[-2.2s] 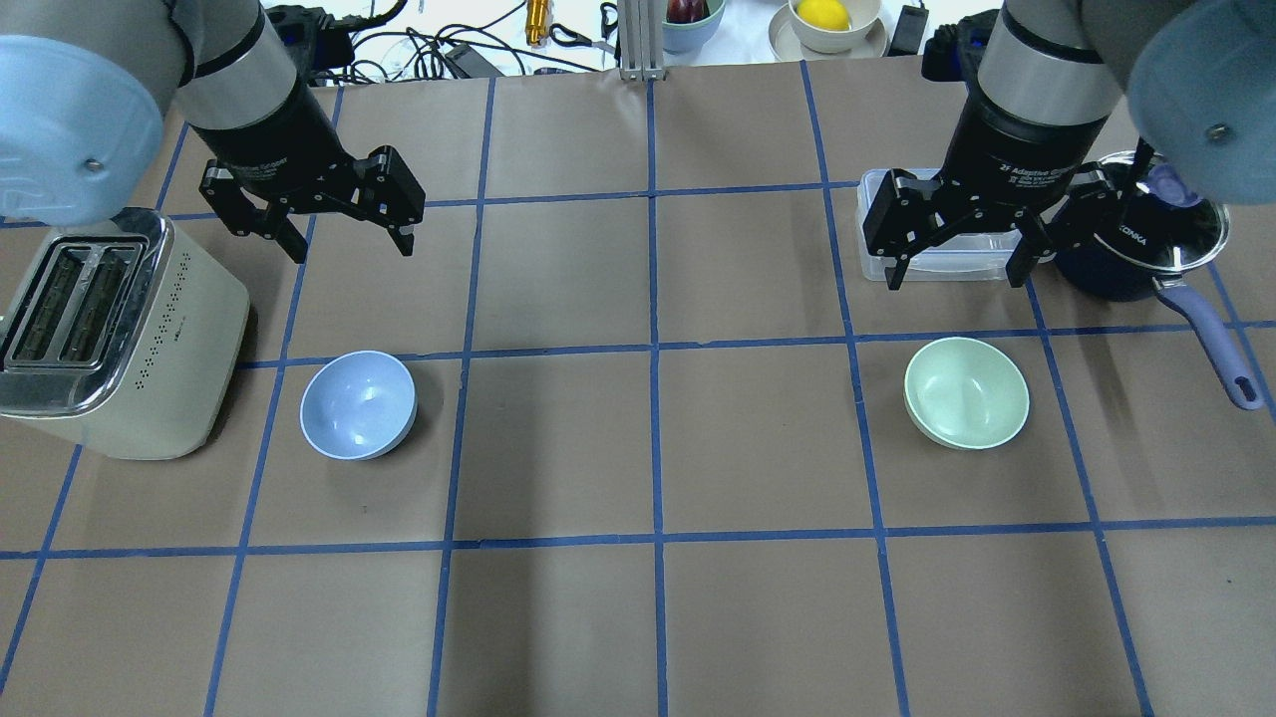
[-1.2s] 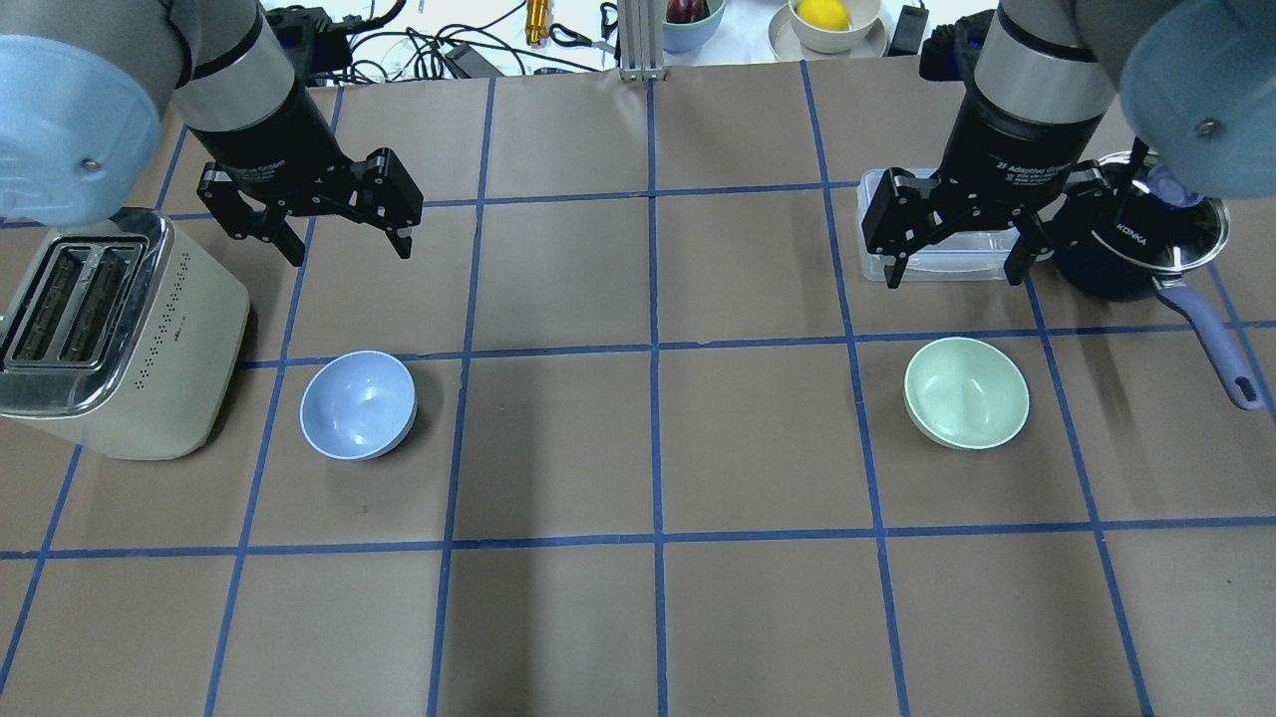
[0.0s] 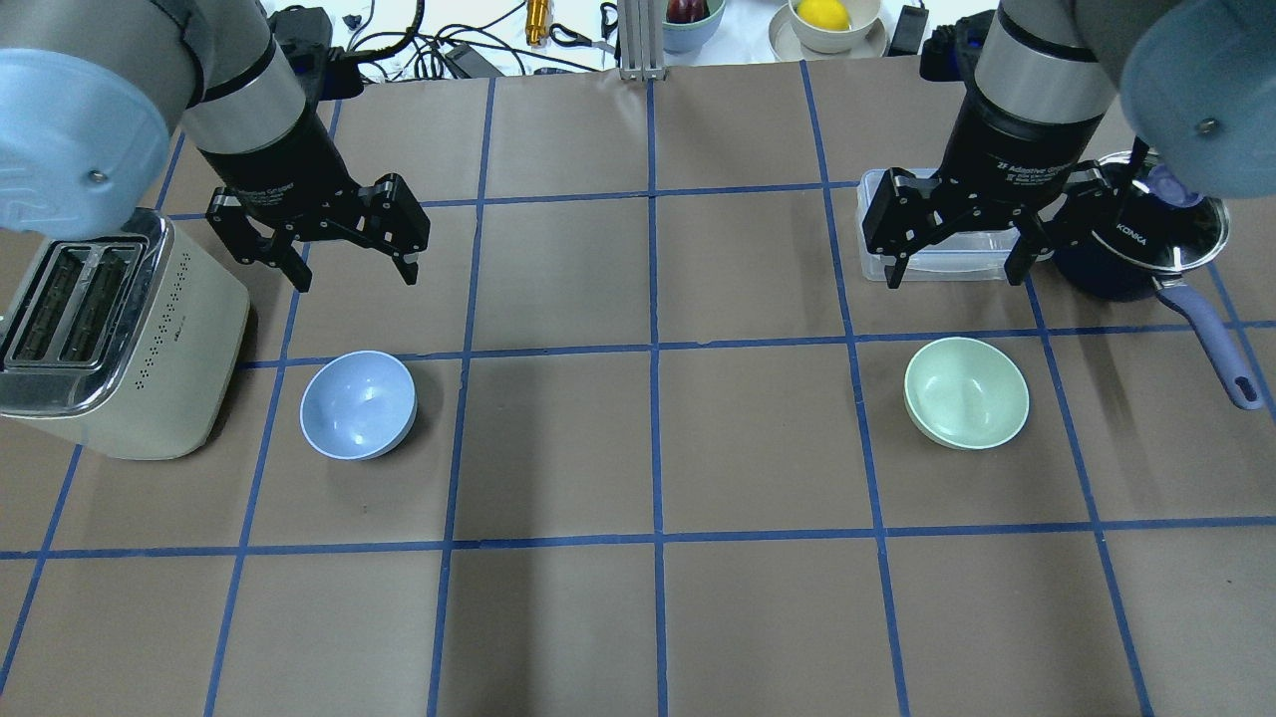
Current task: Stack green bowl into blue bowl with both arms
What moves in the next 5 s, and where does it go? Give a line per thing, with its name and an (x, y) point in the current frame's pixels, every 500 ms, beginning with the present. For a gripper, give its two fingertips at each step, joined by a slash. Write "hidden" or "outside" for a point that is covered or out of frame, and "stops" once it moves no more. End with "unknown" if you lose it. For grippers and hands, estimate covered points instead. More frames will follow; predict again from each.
blue bowl: (359, 404) (359, 404) (359, 404) (359, 404) (359, 404) (359, 404) (359, 404) (359, 404) (363, 403) (362, 383) (422, 323)
robot's left gripper: (312, 284)/(410, 277) (311, 284)/(408, 277) (312, 285)/(409, 278) (303, 286)/(400, 278) (277, 310)/(368, 295) (271, 356)/(354, 335) (273, 391)/(350, 373) (279, 409)/(353, 396) (297, 415)/(353, 406) (313, 400)/(317, 400) (342, 329)/(346, 328)

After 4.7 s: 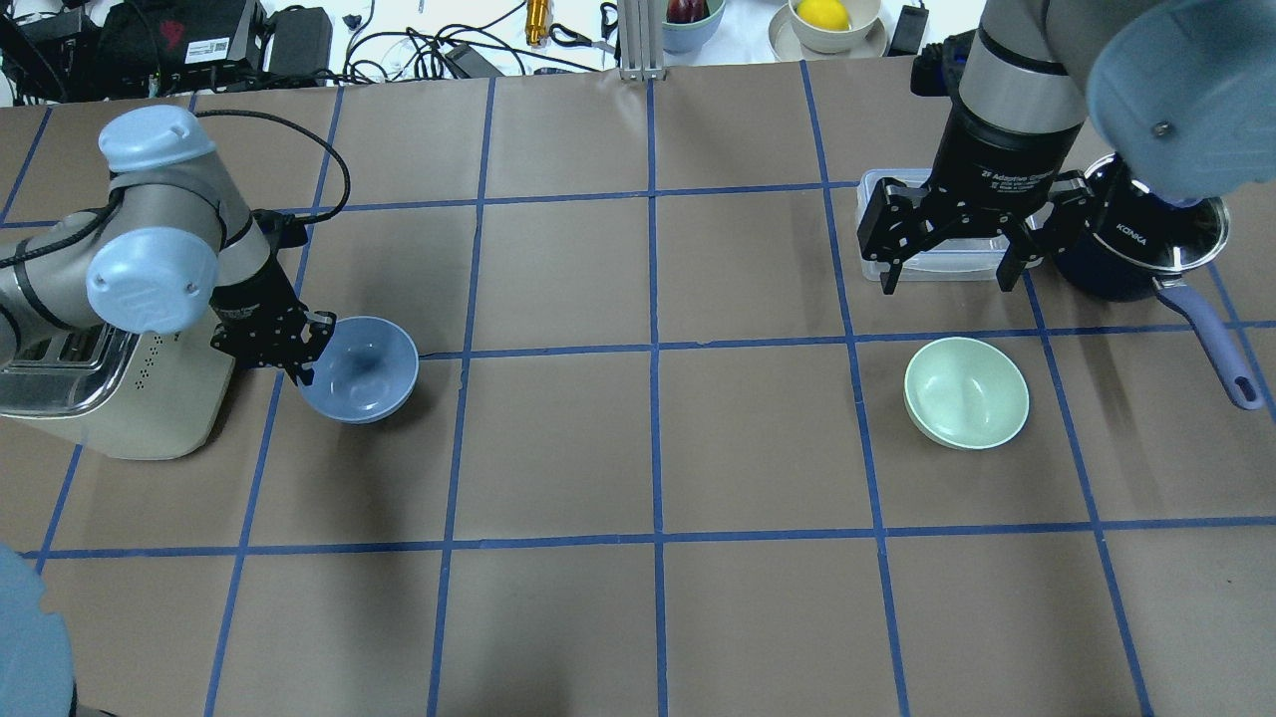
blue bowl: (359, 368) (455, 300) (560, 310) (641, 326) (645, 331) (649, 337) stops
green bowl: (967, 392) (967, 392) (967, 392) (967, 392) (967, 392) (967, 392) (967, 392) (967, 392) (970, 394) (978, 389) (1001, 361)
robot's left gripper: (306, 381)/(310, 380) (392, 313)/(395, 312) (539, 318)/(542, 317) (593, 349)/(596, 348) (596, 350)/(615, 346) (477, 279)/(553, 273) (341, 232)/(427, 229) (315, 234)/(403, 233) (315, 236)/(402, 236) (313, 237)/(401, 237) (303, 234)/(391, 235)
robot's right gripper: (891, 285)/(997, 283) (900, 288)/(1006, 283) (906, 284)/(1013, 278) (907, 285)/(1013, 280) (906, 288)/(1012, 282) (890, 263)/(989, 259) (869, 292)/(957, 291) (873, 366)/(954, 364) (877, 390)/(954, 388) (918, 399)/(934, 399) (934, 369)/(937, 369)

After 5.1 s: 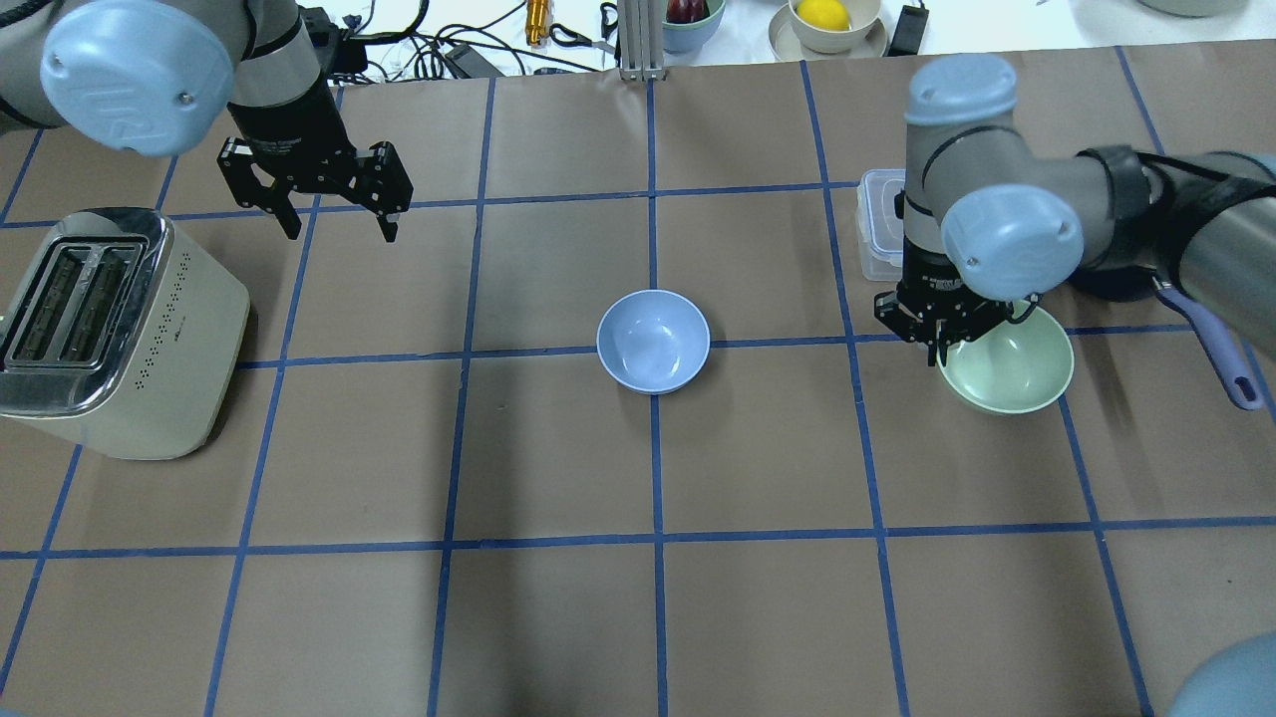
green bowl: (1005, 356) (934, 261) (819, 274) (699, 300) (673, 327) (648, 338) stops
robot's left gripper: (298, 232)/(387, 235) (253, 226)/(343, 231) (250, 233)/(339, 237) (255, 239)/(344, 243) (263, 251)/(351, 255) (262, 251)/(351, 254) (256, 243)/(346, 247) (271, 243)/(364, 242) (316, 261)/(412, 261) (321, 278)/(423, 274) (321, 297)/(424, 293)
robot's right gripper: (935, 354)/(938, 354) (873, 247)/(877, 247) (722, 249)/(725, 250) (639, 290)/(642, 291) (618, 319)/(621, 319) (603, 320)/(633, 327) (595, 276)/(670, 289) (697, 213)/(788, 212) (803, 187)/(905, 178) (851, 223)/(957, 214) (864, 252)/(972, 245)

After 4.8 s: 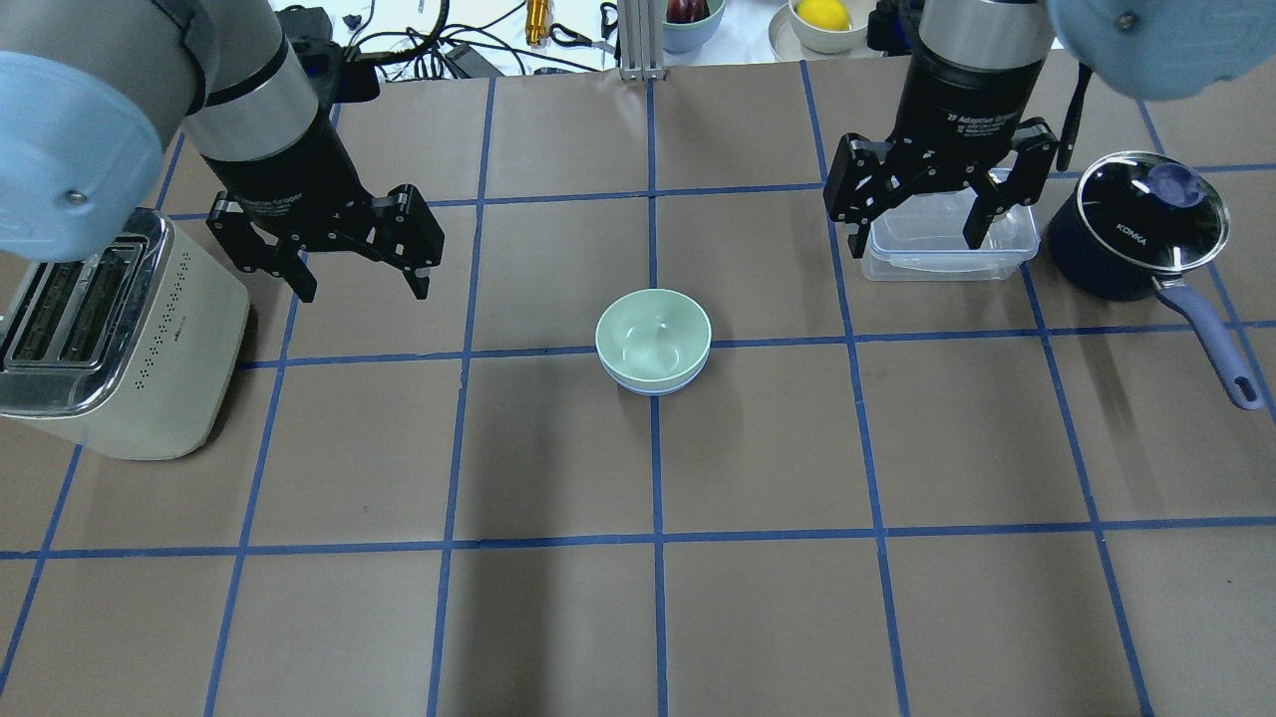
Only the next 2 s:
robot's left gripper: (318, 293)/(420, 290) (334, 292)/(436, 287) (343, 275)/(443, 270) stops

